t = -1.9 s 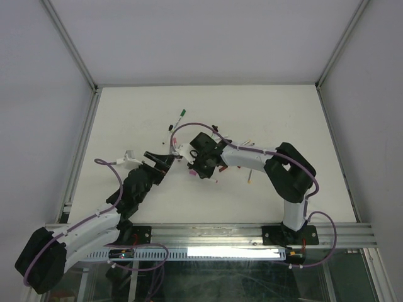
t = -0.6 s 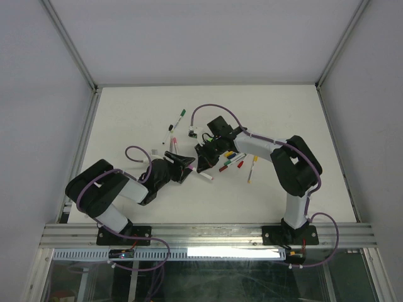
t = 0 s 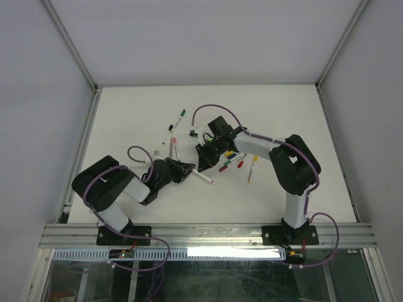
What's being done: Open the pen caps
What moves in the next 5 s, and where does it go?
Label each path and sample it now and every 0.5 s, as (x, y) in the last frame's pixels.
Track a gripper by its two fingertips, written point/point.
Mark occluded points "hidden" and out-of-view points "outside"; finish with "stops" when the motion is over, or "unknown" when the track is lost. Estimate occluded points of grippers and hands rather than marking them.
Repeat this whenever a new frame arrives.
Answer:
white marker with magenta tip: (201, 175) (201, 168) (198, 165) (199, 164) (202, 165) (202, 163) (200, 161) (199, 158) (200, 162) (202, 168) (202, 171)
robot's left gripper: (194, 166)/(194, 165) (195, 157)/(195, 156) (188, 146)/(188, 146) (193, 150)/(194, 150) (196, 152)/(197, 152) (197, 153)/(198, 153) (199, 154)/(199, 154) (191, 148)/(192, 148) (184, 141)/(185, 141) (152, 107)/(153, 107) (151, 113)/(152, 113)
robot's right gripper: (198, 171)/(198, 171) (203, 166)/(205, 161) (218, 146)/(225, 131) (218, 169)/(220, 156) (211, 176)/(213, 162) (204, 176)/(207, 163) (203, 170)/(204, 167) (200, 164)/(200, 163) (194, 157)/(194, 156) (202, 171)/(203, 171) (202, 173)/(202, 173)

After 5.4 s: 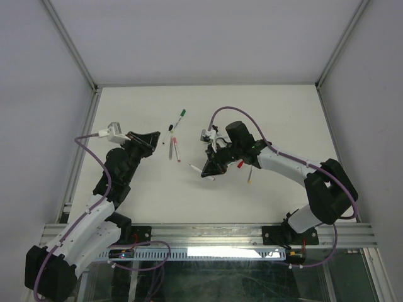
white marker with magenta tip: (201, 172) (185, 180) (169, 187) (162, 191) stops
robot's left gripper: (157, 133)/(158, 132) (150, 156)/(151, 155) (142, 163)/(143, 162) (140, 168)/(141, 167) (139, 170)/(141, 168) (139, 171)/(142, 167) (138, 162)/(144, 155) (148, 151)/(158, 144) (159, 150)/(171, 145) (164, 143)/(172, 140) (168, 145)/(173, 144)
robot's right gripper: (201, 174)/(201, 174) (193, 188)/(193, 187) (165, 195)/(166, 194) (161, 193)/(161, 193) (163, 193)/(164, 192) (162, 193)/(166, 191) (158, 187)/(162, 184) (175, 176)/(180, 166) (207, 153)/(210, 144) (211, 149)/(213, 141) (211, 149)/(213, 141)

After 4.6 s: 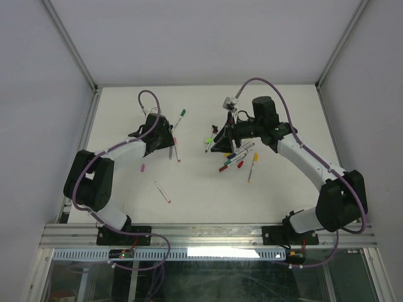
grey pen: (171, 149) (171, 149) (171, 149) (171, 149) (171, 149) (175, 147) (185, 149) (190, 151) (192, 152) (192, 154) (193, 156)
pale peach cap: hidden hidden hidden hidden hidden (174, 134) (181, 135) (186, 136) (187, 139) (187, 143) (188, 146)
robot's left gripper: (164, 143)/(173, 141) (168, 145)/(173, 144) (169, 148)/(172, 147) (169, 149)/(172, 148) (170, 148)/(171, 148) (173, 141)/(174, 140) (185, 149)/(185, 150) (190, 149)/(191, 149) (194, 151)/(195, 151) (190, 150)/(194, 152) (182, 138)/(187, 140)
robot's right gripper: (211, 149)/(213, 141) (211, 150)/(213, 141) (210, 150)/(213, 142) (210, 150)/(213, 142) (210, 150)/(212, 142) (209, 158)/(210, 151) (201, 162)/(202, 154) (195, 167)/(195, 158) (194, 165)/(194, 160) (193, 162)/(193, 162) (194, 165)/(194, 165)

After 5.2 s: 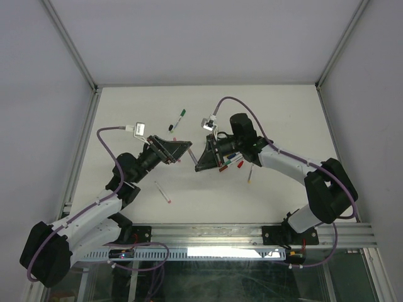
grey pen: (193, 157) (193, 159) (194, 160) (194, 161) (191, 167) (185, 177) (173, 185) (170, 185) stops
pale peach cap: (188, 148) (188, 149) (188, 151) (188, 151) (174, 138) (152, 122) hidden (150, 163) stops
robot's left gripper: (185, 141)/(190, 142) (188, 145)/(191, 145) (191, 146)/(191, 146) (191, 145)/(192, 145) (182, 133)/(183, 133) (150, 115)/(151, 115) (151, 154)/(151, 153) (148, 163)/(149, 162) stops
robot's right gripper: (195, 169)/(195, 168) (195, 170)/(195, 170) (195, 172)/(195, 171) (193, 168)/(192, 164) (187, 159)/(187, 159) (184, 182)/(184, 182) (172, 189)/(172, 189) (167, 187)/(168, 187) (171, 188)/(172, 188) stops

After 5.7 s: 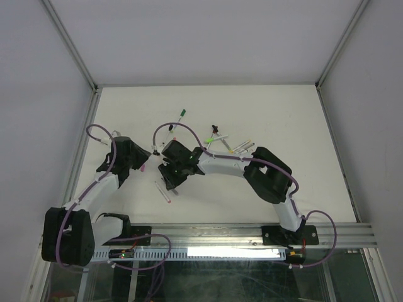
robot's left gripper: (147, 157)/(149, 154) (154, 154)/(161, 148) (155, 155)/(165, 149) (152, 160)/(161, 155) (153, 160)/(157, 158) (151, 160)/(152, 159) (149, 163)/(152, 162) (149, 151)/(165, 143) (167, 146)/(183, 140) (170, 147)/(181, 145) (173, 150)/(178, 149)
robot's right gripper: (168, 188)/(172, 185) (173, 177)/(176, 172) (196, 153)/(199, 149) (195, 154)/(198, 149) (196, 154)/(198, 150) (195, 155)/(198, 150) (195, 154)/(197, 149) (195, 154)/(198, 149) (200, 147)/(203, 142) stops

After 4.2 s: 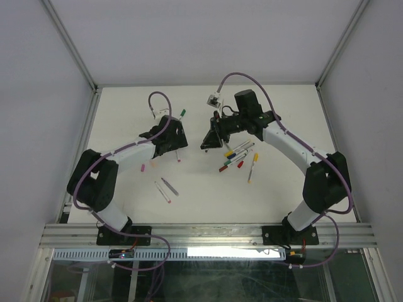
white marker with pink cap: (176, 150) (176, 150) (176, 150) (179, 150) (182, 149) (185, 149) (188, 149) (190, 150) (192, 150) stops
robot's left gripper: (168, 147)/(184, 142) (171, 147)/(180, 145) (174, 150)/(176, 149) (176, 148)/(177, 148) (181, 147)/(182, 147) (184, 148)/(185, 147) (187, 147)/(187, 147) (189, 148)/(190, 148) (193, 148)/(193, 148) (186, 146)/(191, 147) (184, 135)/(194, 138)
robot's right gripper: (201, 147)/(203, 142) (201, 147)/(203, 142) (201, 147)/(203, 142) (202, 149)/(203, 145) (207, 145)/(208, 139) (207, 147)/(207, 142) (205, 148)/(205, 143) (198, 157)/(198, 152) (190, 160)/(190, 159) stops

